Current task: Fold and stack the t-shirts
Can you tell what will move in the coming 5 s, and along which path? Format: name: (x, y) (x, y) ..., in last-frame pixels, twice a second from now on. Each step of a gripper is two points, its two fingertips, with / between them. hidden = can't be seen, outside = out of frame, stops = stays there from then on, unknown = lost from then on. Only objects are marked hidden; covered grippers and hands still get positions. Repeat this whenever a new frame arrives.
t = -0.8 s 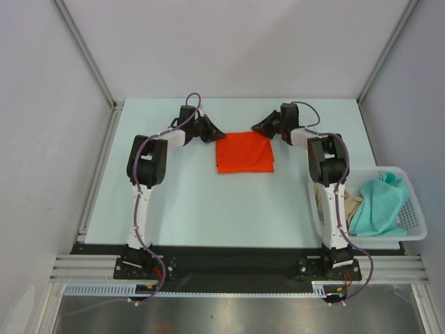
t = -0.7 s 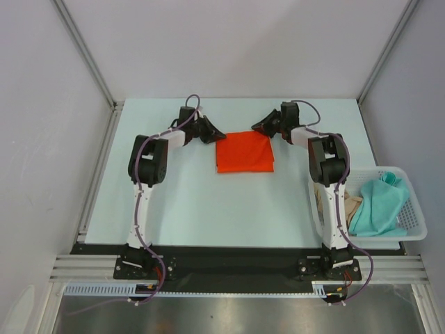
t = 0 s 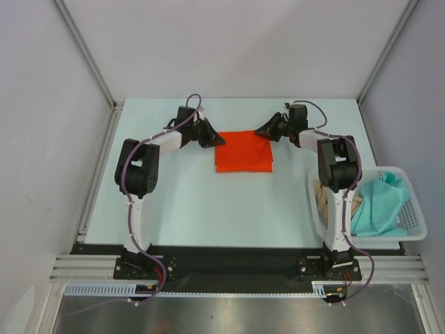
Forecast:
orange t-shirt: (243, 152) (243, 153) (243, 153) (243, 153) (243, 153) (242, 154) (241, 154) (249, 151) (286, 136) (316, 121) (326, 115)
robot's left gripper: (226, 143)/(226, 143) (230, 165)/(230, 165) (231, 150)/(231, 150) (222, 142)/(223, 141) (208, 129)/(213, 126) (192, 179)/(198, 176) (187, 181)/(193, 178) (186, 183)/(192, 180) (184, 198)/(191, 196) (187, 206)/(194, 206) (187, 208)/(194, 208)
robot's right gripper: (256, 132)/(256, 133) (260, 130)/(260, 131) (269, 127)/(271, 128) (267, 132)/(277, 138) (266, 129)/(277, 133) (263, 133)/(270, 135) (258, 139)/(260, 140) (264, 140)/(264, 140) (309, 129)/(309, 129) (340, 103)/(340, 103) (342, 96)/(342, 96)

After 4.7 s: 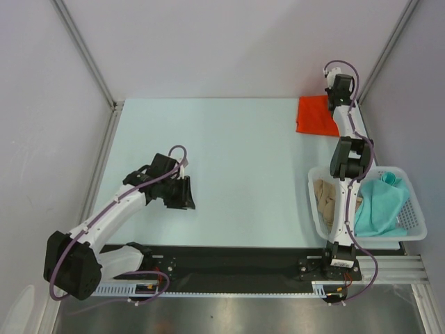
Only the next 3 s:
orange t-shirt: (323, 116) (328, 115) (332, 113) stops
robot's left gripper: (187, 207)/(194, 207) (187, 209)/(194, 209) (187, 210)/(194, 210) (187, 210)/(194, 210) (187, 210)/(194, 210) (190, 192)/(197, 192) (180, 192)/(197, 187)
robot's right gripper: (343, 100)/(343, 100) (339, 95)/(339, 95) (350, 100)/(350, 100) (350, 97)/(350, 97) (349, 97)/(364, 92) (320, 78)/(340, 79) (257, 159)/(277, 163)

